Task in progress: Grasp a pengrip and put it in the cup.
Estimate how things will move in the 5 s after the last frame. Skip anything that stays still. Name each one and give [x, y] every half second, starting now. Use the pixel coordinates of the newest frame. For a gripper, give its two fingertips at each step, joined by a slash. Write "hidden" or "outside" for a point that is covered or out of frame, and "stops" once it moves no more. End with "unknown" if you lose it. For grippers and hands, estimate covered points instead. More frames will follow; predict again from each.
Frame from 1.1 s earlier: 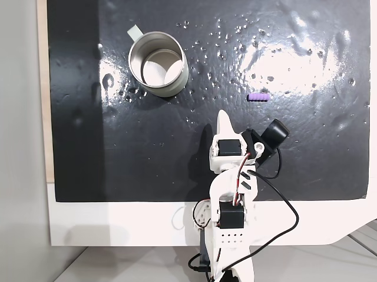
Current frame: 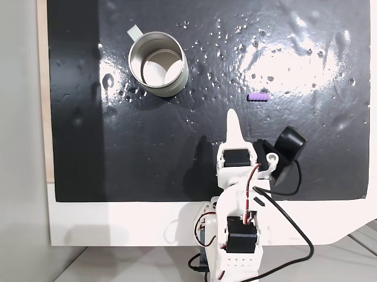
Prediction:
gripper: [234, 116]/[249, 117] [255, 103]/[276, 106] [266, 101]/[287, 105] [267, 98]/[288, 100] [272, 94]/[292, 96] [264, 94]/[283, 94] [262, 96]/[273, 96] [264, 97]/[265, 97] [268, 85]/[269, 85] [260, 69]/[261, 69] [187, 48]/[188, 48]

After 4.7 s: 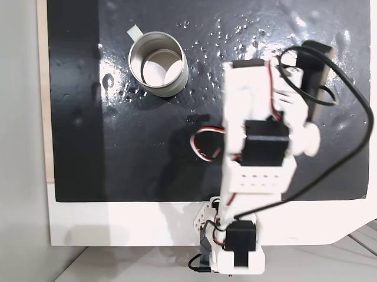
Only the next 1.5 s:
gripper: [234, 57]/[235, 57] [174, 45]/[175, 45] [153, 45]/[163, 43] [150, 45]/[187, 34]

